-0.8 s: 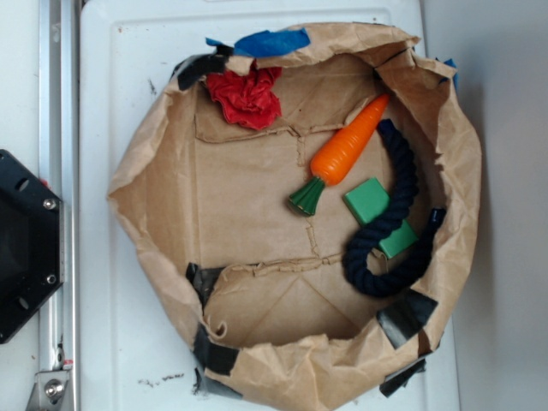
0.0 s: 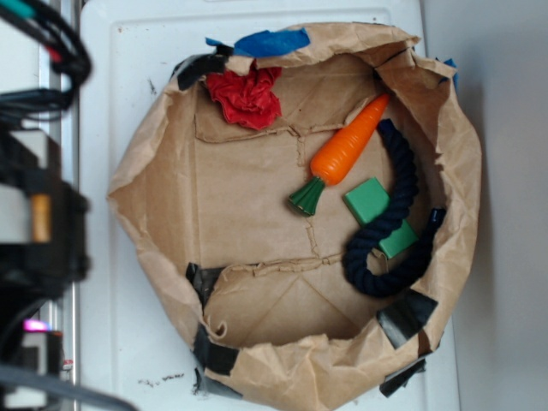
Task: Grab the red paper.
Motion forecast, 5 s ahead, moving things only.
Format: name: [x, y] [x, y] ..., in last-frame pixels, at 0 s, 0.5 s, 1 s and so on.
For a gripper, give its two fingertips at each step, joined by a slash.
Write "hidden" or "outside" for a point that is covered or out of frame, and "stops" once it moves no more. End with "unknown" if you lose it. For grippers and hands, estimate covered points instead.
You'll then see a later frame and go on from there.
black robot gripper: outside outside [190, 141]/[204, 240] [190, 141]/[204, 240] [250, 131]/[280, 211] [305, 124]/[351, 184] [286, 137]/[330, 188] [247, 114]/[286, 167] [241, 98]/[279, 151] [261, 89]/[298, 142] [298, 87]/[335, 140]

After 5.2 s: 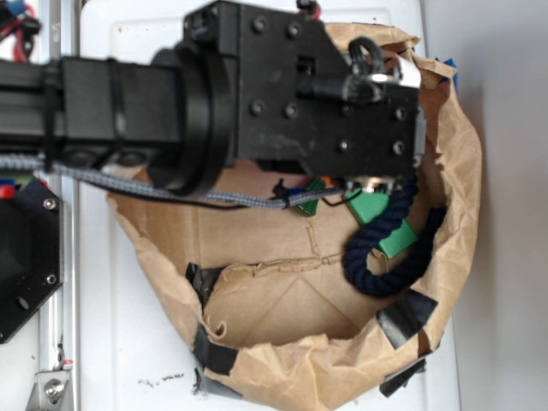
crumpled red paper: hidden hidden hidden hidden hidden hidden hidden hidden [277, 88] [314, 112] [351, 218]
black robot gripper: [315, 89]/[353, 142] [291, 88]/[334, 137] [267, 88]/[314, 132] [253, 88]/[304, 128] [246, 88]/[299, 125] [239, 89]/[294, 122] [244, 81]/[299, 109] [257, 81]/[292, 99] [264, 79]/[293, 94] [300, 101]/[333, 121] [336, 204]/[373, 229]

